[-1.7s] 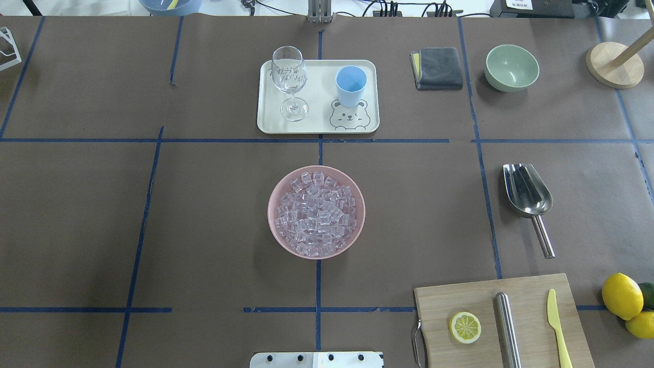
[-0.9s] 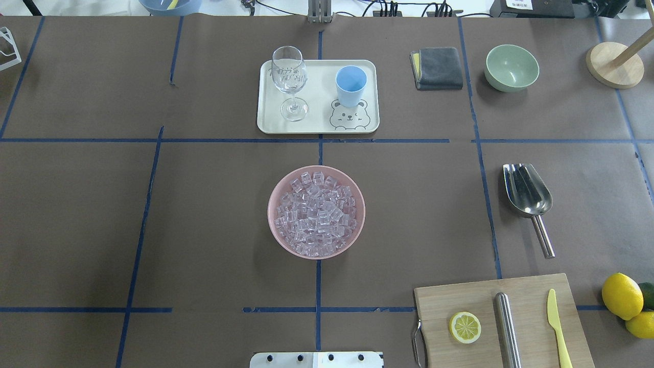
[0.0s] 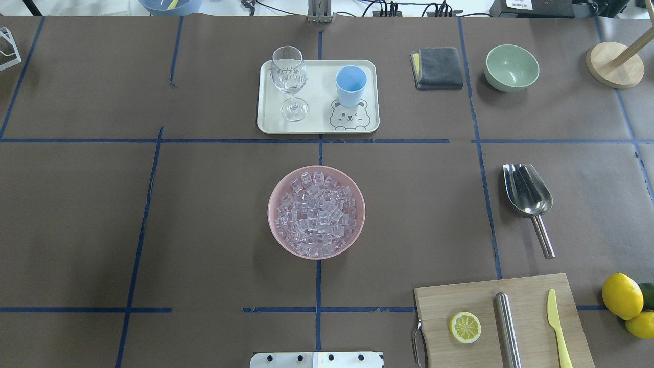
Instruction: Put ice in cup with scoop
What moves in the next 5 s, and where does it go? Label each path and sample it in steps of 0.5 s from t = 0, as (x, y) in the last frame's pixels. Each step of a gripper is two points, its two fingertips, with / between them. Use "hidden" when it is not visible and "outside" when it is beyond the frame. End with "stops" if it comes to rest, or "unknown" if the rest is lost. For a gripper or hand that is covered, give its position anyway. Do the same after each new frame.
robot's left gripper: outside outside (40, 148)/(45, 179) (155, 157)/(155, 193) (228, 188)/(226, 224) (254, 195)/(253, 232) (258, 195)/(257, 232) stops
robot's right gripper: outside (642, 151)/outside (611, 158)/(642, 157) (584, 182)/(617, 184) (552, 207)/(589, 210) (533, 214)/(572, 217) (524, 228)/(564, 229) (521, 239)/(560, 240) (522, 238)/(552, 238) (532, 235)/(541, 235) (537, 234)/(546, 232)

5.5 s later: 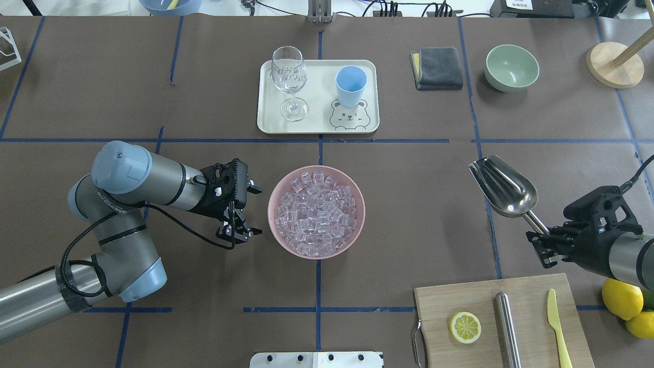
metal scoop: (511, 195) (474, 203) (439, 203) (403, 202) (379, 213) (372, 222) hidden hidden (358, 218) (355, 218) (350, 220)
robot's right gripper: (527, 235)/(535, 230) (503, 240)/(509, 234) (469, 237)/(475, 229) (429, 232)/(436, 223) (420, 240)/(426, 230) (409, 239)/(415, 228) (398, 237)/(402, 225) (384, 231)/(388, 220) (390, 231)/(394, 219) (390, 230)/(394, 219) (385, 233)/(389, 222)

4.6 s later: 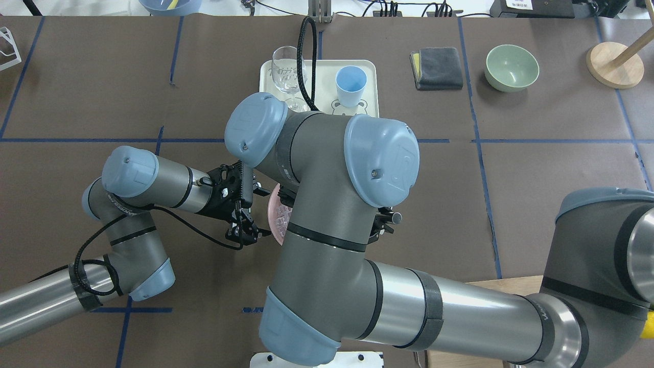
metal scoop: (354, 218) (349, 220) (345, 224) (342, 225) (341, 225) (342, 224) (342, 223) (341, 222) (339, 220) (337, 218) (347, 213)
portion of clear ice cubes: hidden hidden (316, 217) (315, 217) (312, 215) (311, 214) (312, 213) (312, 212) (315, 211) (318, 210) (330, 204)
robot's right gripper: (389, 230)/(393, 220) (386, 234)/(389, 223) (395, 239)/(398, 229) (396, 242)/(399, 232) (394, 243)/(397, 234) (390, 243)/(393, 234) (391, 244)/(393, 235) (387, 244)/(391, 235) (384, 250)/(387, 242) (381, 249)/(384, 240) (387, 248)/(391, 239)

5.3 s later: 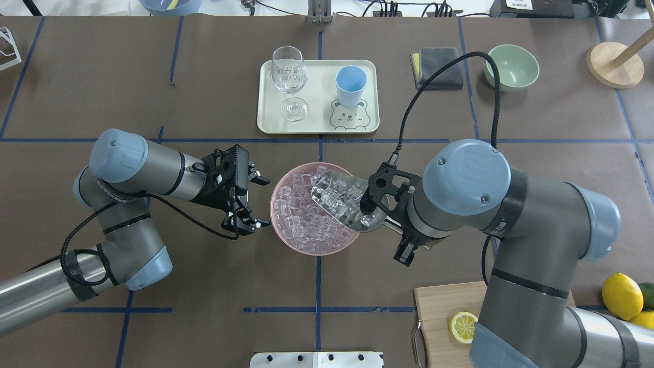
metal scoop: (359, 208) (393, 173) (395, 124) (387, 105) (381, 94) (380, 85) hidden hidden hidden hidden (433, 109)
portion of clear ice cubes: (341, 197) (376, 162) (381, 111) (373, 94) (366, 85) (363, 80) hidden hidden hidden hidden (350, 83)
robot's right gripper: (405, 244)/(409, 235) (431, 220)/(438, 212) (421, 171)/(429, 165) (407, 144)/(415, 139) (404, 135)/(412, 131) (413, 128)/(421, 123) (420, 123)/(428, 117) (430, 121)/(437, 114) (435, 117)/(442, 111) (436, 121)/(443, 115) (456, 149)/(465, 144)

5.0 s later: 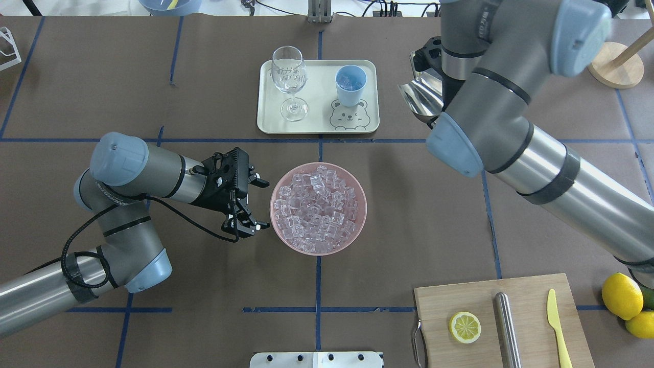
metal scoop: (433, 109) (476, 129) (495, 151) (513, 174) (525, 190) (526, 196) stops
robot's left gripper: (266, 188)/(266, 225) (265, 188)/(265, 225) (263, 189)/(263, 226) (259, 184)/(259, 221) (257, 183)/(258, 220) (257, 182)/(258, 219) (255, 182)/(255, 220) (247, 173)/(248, 210) (182, 139)/(189, 174) (82, 110)/(95, 144) outside
robot's right gripper: (458, 151)/(467, 147) (476, 175)/(486, 174) (494, 198)/(504, 198) (513, 222)/(522, 222) (522, 234)/(531, 235) (524, 243)/(534, 243) (517, 242)/(538, 242) (512, 231)/(552, 232) (542, 196)/(583, 204) (580, 163)/(621, 177) (597, 158)/(638, 170)

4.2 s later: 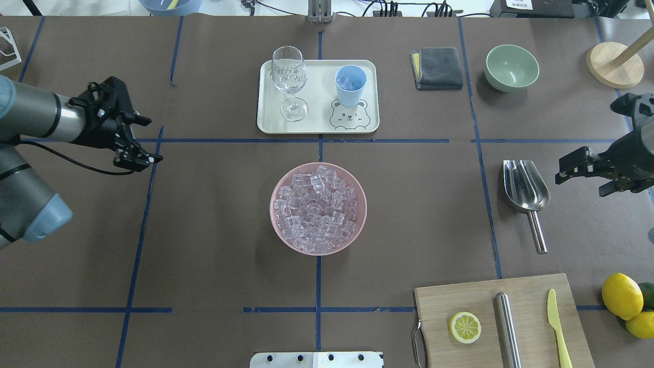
robot's left gripper: (150, 127)/(160, 161) (38, 93)/(50, 130) outside outside outside outside outside outside outside outside outside
robot's right gripper: (556, 182)/(597, 193) (590, 159)/(631, 172) (598, 157)/(639, 169) (600, 156)/(641, 168) (601, 155)/(643, 167) (626, 159)/outside outside outside outside stops

